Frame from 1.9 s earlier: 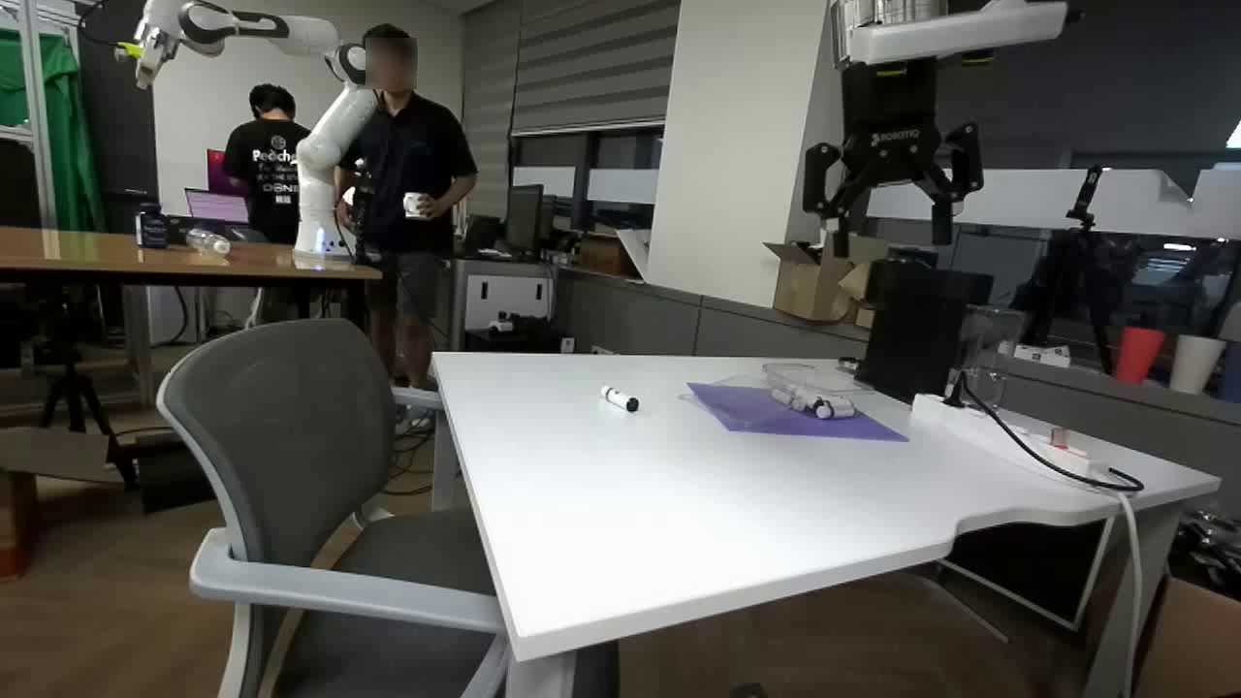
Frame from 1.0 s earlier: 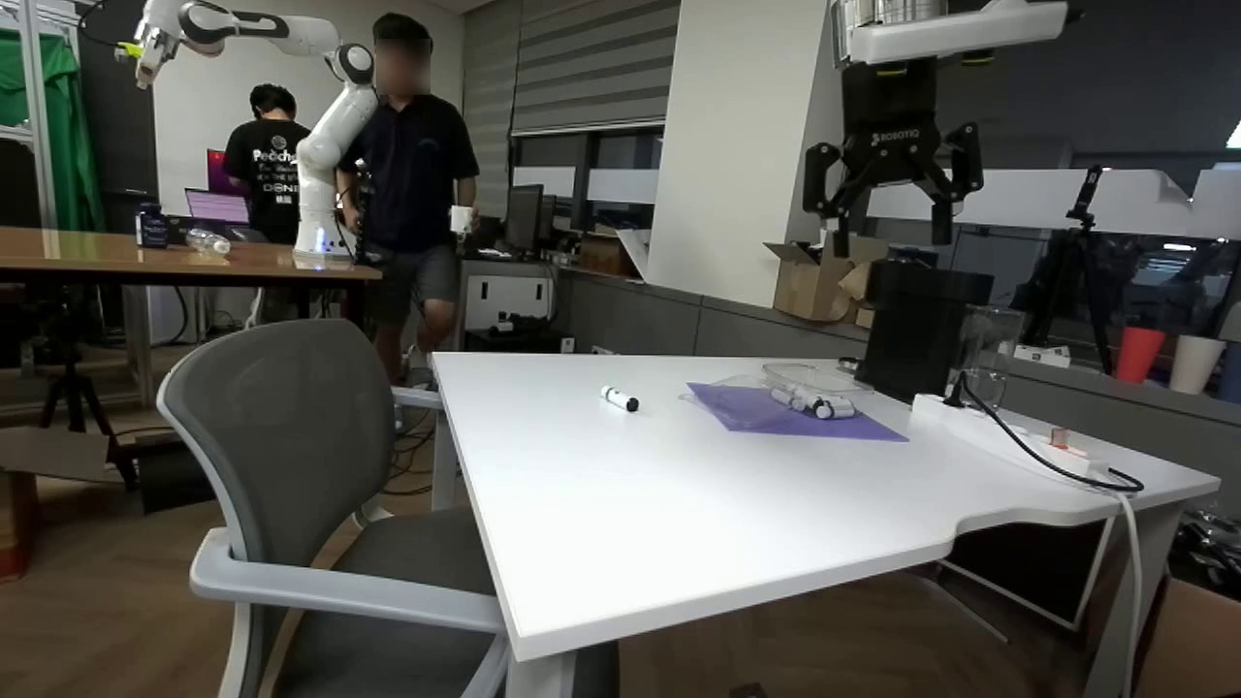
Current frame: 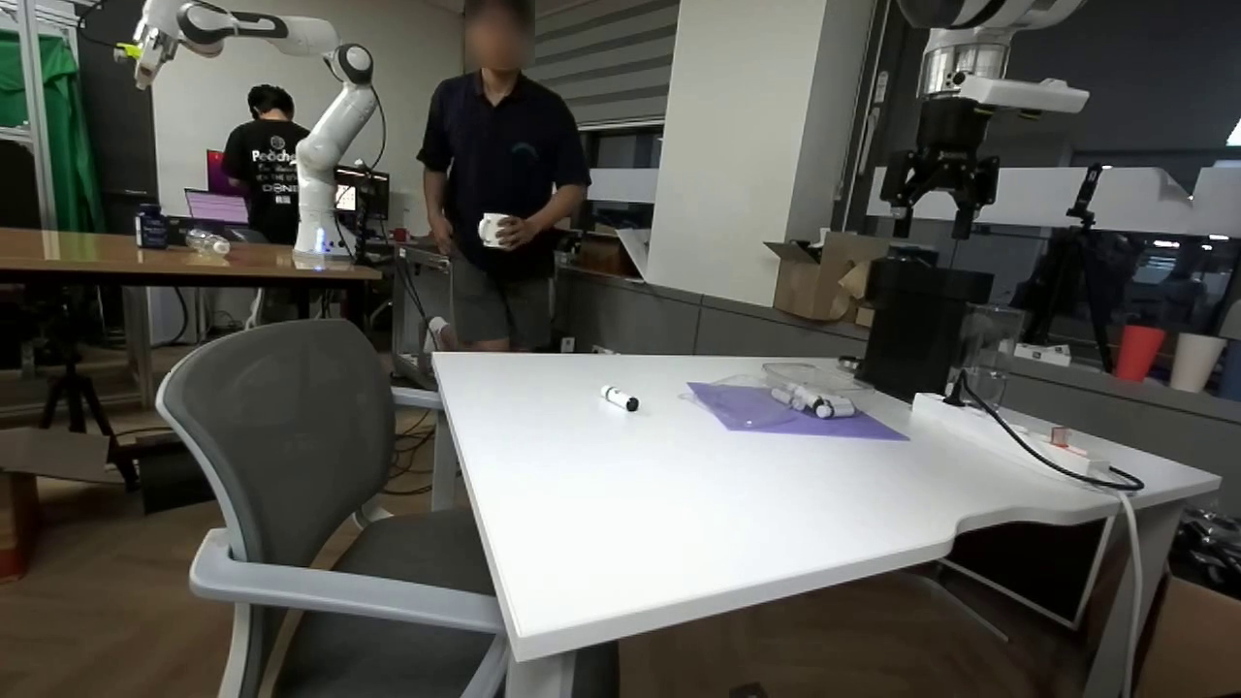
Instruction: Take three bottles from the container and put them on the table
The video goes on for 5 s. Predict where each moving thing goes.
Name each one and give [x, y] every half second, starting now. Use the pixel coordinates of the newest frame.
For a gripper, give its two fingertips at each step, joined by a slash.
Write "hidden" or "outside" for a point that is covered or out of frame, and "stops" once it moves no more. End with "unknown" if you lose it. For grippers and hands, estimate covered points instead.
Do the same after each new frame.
gripper: [957, 238]/[903, 237] [951, 240]/[898, 239] [946, 240]/[894, 240] [921, 281]/[877, 283] [882, 332]/[842, 333] [853, 366]/[815, 367] [826, 385]/[802, 388] [809, 387]/[798, 388] [820, 387]/[794, 389] [810, 390]/[801, 390] [804, 363]/[795, 363]

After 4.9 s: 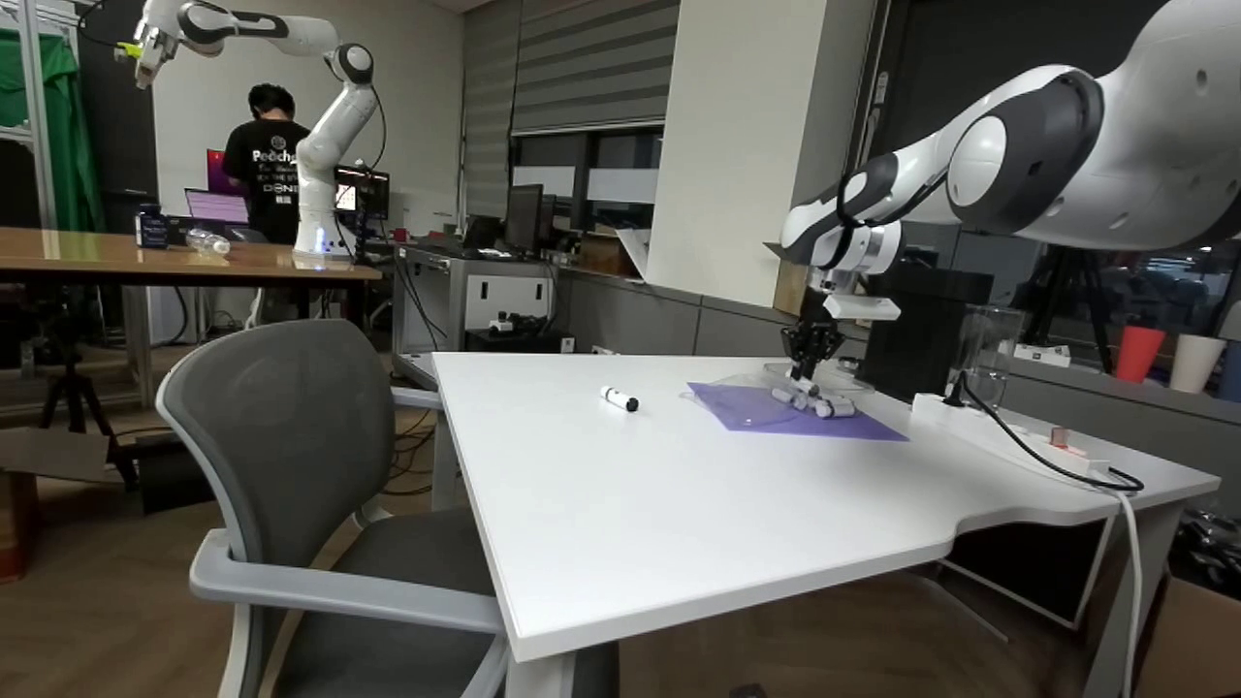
small white bottle with dark cap: [801, 384] [757, 352] [703, 350] [656, 384] [644, 399] stops
gripper: [806, 376]/[797, 376] [782, 323]/[774, 323] [705, 342]/[696, 342] [650, 384]/[642, 384] [643, 392]/[635, 393] [660, 367]/[637, 369] [776, 317]/[741, 319] [864, 332]/[829, 333] [867, 343]/[828, 343] [879, 337]/[850, 344] [884, 335]/[856, 343]

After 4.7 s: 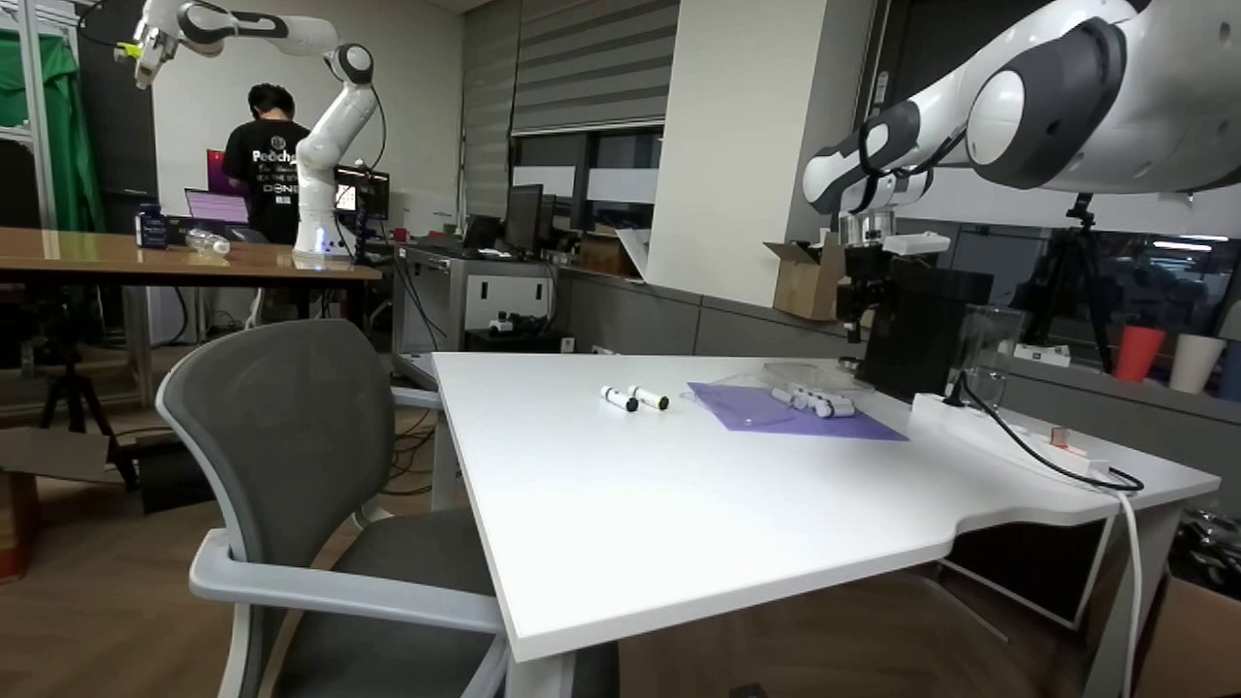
gripper: [884, 334]/[856, 342] [883, 336]/[856, 345] [871, 348]/[865, 359] [850, 364]/[862, 377] [846, 363]/[859, 376] [844, 360]/[858, 375] [841, 354]/[858, 372] [825, 357]/[843, 374] [812, 365]/[831, 384] [807, 379]/[827, 399] [808, 389]/[821, 403]

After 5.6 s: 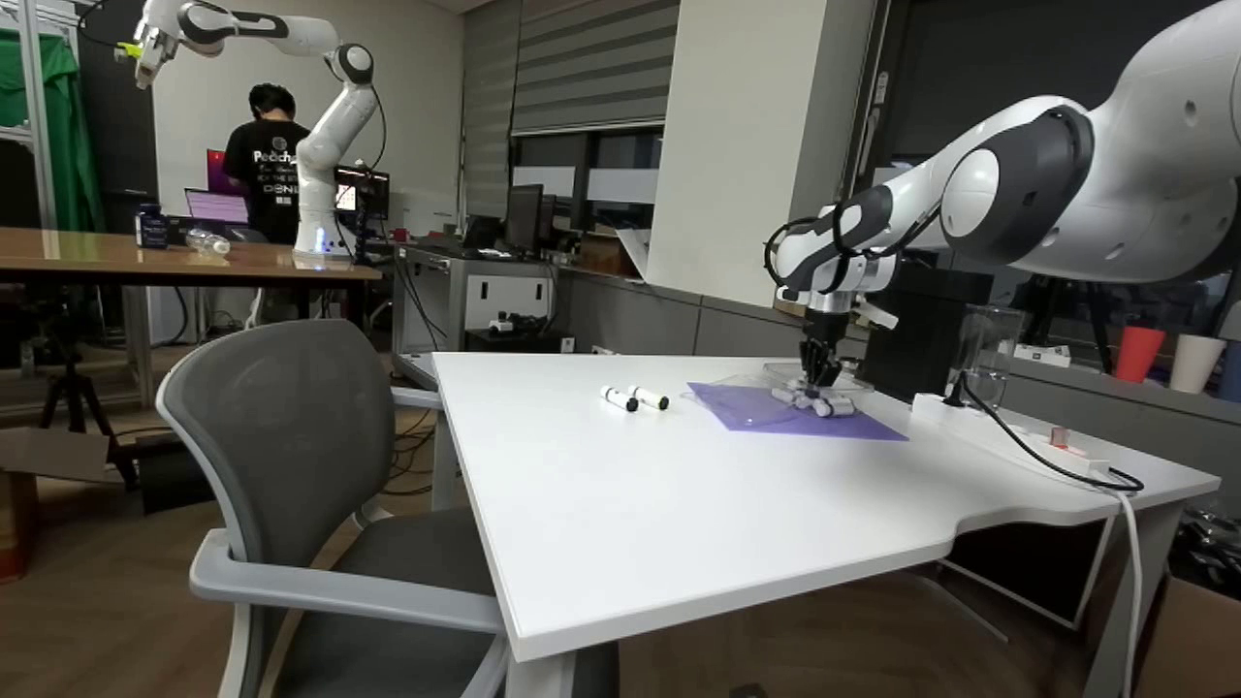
gripper: [812, 395]/[813, 396] [810, 391]/[818, 399] [804, 381]/[821, 399] [803, 381]/[822, 402] [802, 387]/[816, 405] [806, 391]/[811, 398] [801, 384]/[802, 385] [795, 365]/[800, 372] [808, 365]/[821, 384] [818, 373]/[832, 391] [821, 383]/[826, 390]

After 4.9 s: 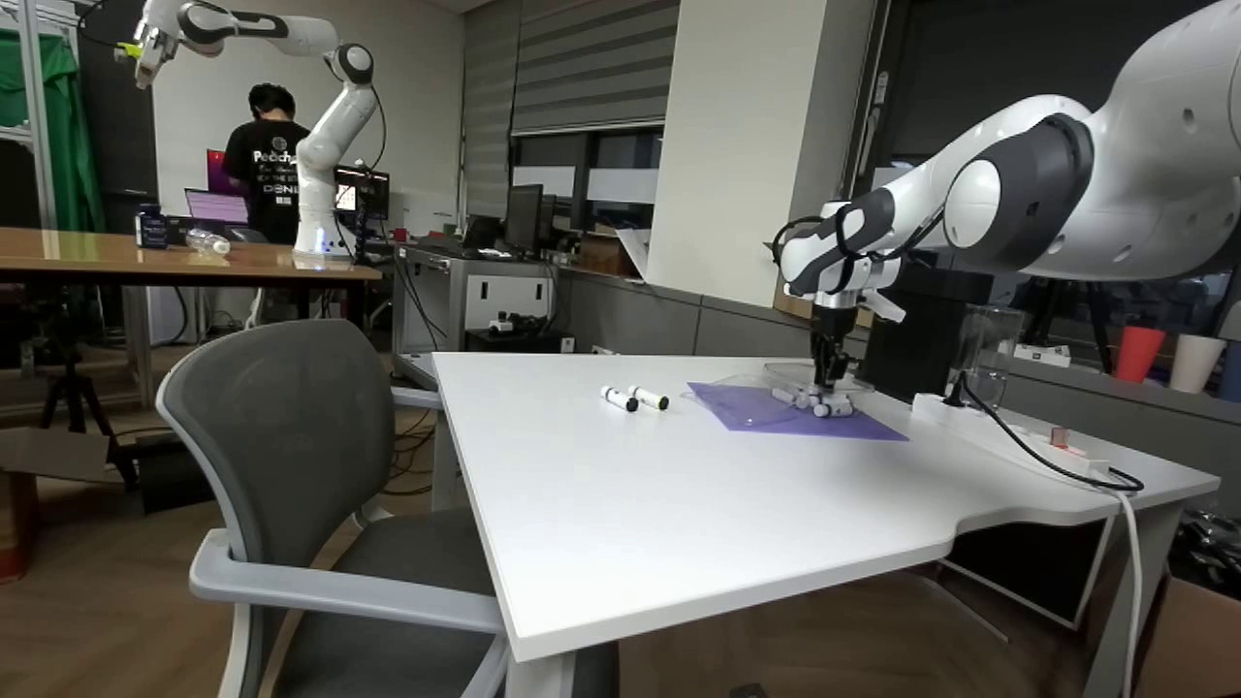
small white bottle with dark cap: [824, 396] [824, 394] [814, 376] [767, 378] [719, 380] [675, 384] [657, 390] stops
gripper: [820, 381]/[828, 391] [821, 384]/[825, 390] [809, 367]/[812, 373] [777, 360]/[777, 365] [710, 357]/[709, 363] [678, 364]/[675, 368] [667, 376]/[664, 380] [693, 369]/[691, 374] [779, 358]/[782, 363] [820, 356]/[826, 362] [815, 356]/[832, 371]

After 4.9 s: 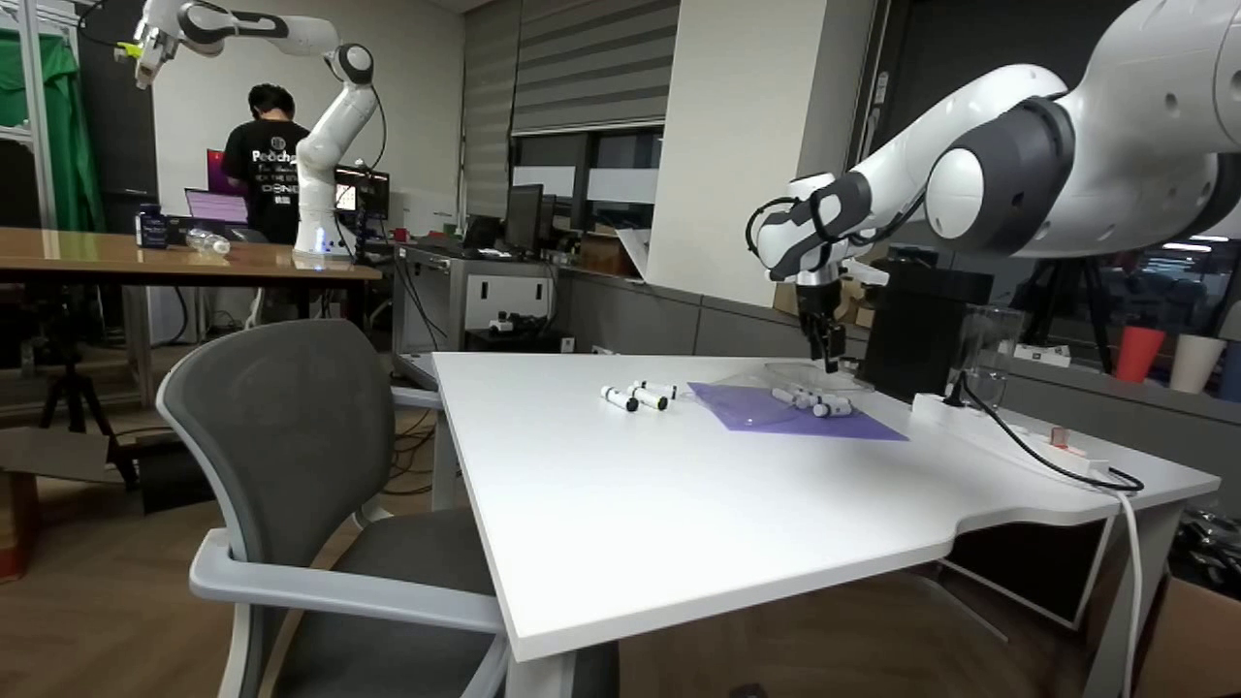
small white bottle with dark cap: [810, 399] [810, 399] [810, 399] [810, 399] [810, 399] [810, 399] [814, 399] [814, 398] [809, 389] [794, 367] [765, 360]
gripper: [817, 357]/[832, 369] [814, 357]/[834, 377] [815, 364]/[833, 386] [811, 370]/[827, 394] [806, 373]/[818, 398] [807, 378]/[817, 404] [808, 384]/[812, 400] [809, 384]/[810, 392] [803, 380]/[805, 388] [786, 357]/[788, 365] [765, 346]/[766, 354]

